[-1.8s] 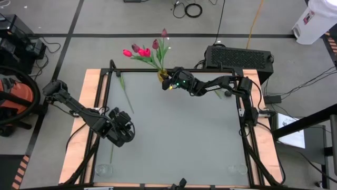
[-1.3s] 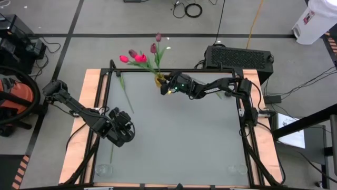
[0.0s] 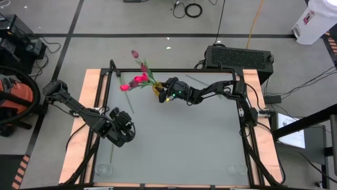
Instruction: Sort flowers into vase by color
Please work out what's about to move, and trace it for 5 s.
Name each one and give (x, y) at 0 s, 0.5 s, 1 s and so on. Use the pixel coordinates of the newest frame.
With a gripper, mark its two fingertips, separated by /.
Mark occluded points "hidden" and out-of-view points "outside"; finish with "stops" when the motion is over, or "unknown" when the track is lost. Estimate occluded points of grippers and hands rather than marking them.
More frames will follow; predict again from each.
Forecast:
bunch of pink and purple tulips: (143, 78) (144, 75) (146, 72) (146, 72) (146, 73) (146, 73) (146, 74) (147, 74) stops

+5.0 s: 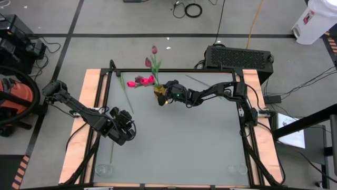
robot's left gripper: (131, 118)/(134, 122) (132, 118)/(134, 122) (132, 119)/(134, 122) (132, 119)/(134, 122) (132, 119)/(134, 122) (132, 119)/(134, 122) (132, 119)/(134, 122) (133, 113)/(136, 117) (134, 106)/(136, 108) (141, 104)/(142, 104) (146, 98)/(146, 98)

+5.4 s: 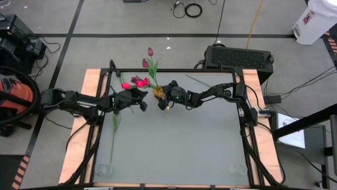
robot's left gripper: (148, 93)/(148, 93) (154, 93)/(154, 93) (154, 91)/(154, 91) (154, 90)/(154, 90) (155, 91)/(155, 91) (155, 91)/(155, 91) (155, 92)/(155, 92) (154, 90)/(154, 90) (156, 89)/(156, 89) (156, 94)/(156, 94) (156, 94)/(156, 94)

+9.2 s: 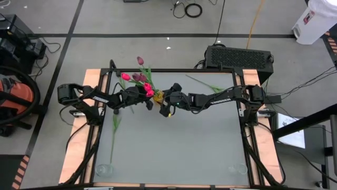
robot's left gripper: (155, 95)/(155, 95) (154, 95)/(154, 95) (156, 96)/(156, 96) (156, 94)/(156, 94) (155, 94)/(155, 94) (152, 94)/(152, 94) (145, 97)/(145, 97) (137, 105)/(137, 105) (125, 101)/(125, 101) (112, 97)/(112, 97) (99, 89)/(99, 89)
robot's right gripper: (157, 101)/(162, 92) (157, 101)/(162, 91) (156, 101)/(162, 92) (156, 103)/(161, 93) (157, 104)/(162, 94) (157, 104)/(162, 94) (161, 103)/(166, 93) (175, 102)/(180, 92) (192, 98)/(198, 88) (204, 98)/(209, 89) (217, 92)/(223, 83)

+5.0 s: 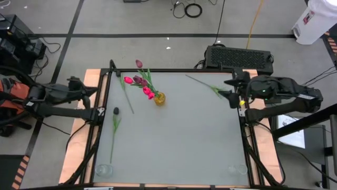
robot's right gripper: (217, 92)/(223, 83) (225, 88)/(230, 80) (220, 96)/(222, 89) (220, 95)/(222, 89) (220, 96)/(222, 90) (221, 109)/(221, 105) (231, 111)/(232, 107) (234, 125)/(236, 117) (242, 143)/(240, 130) (254, 164)/(248, 149) (248, 176)/(243, 160)

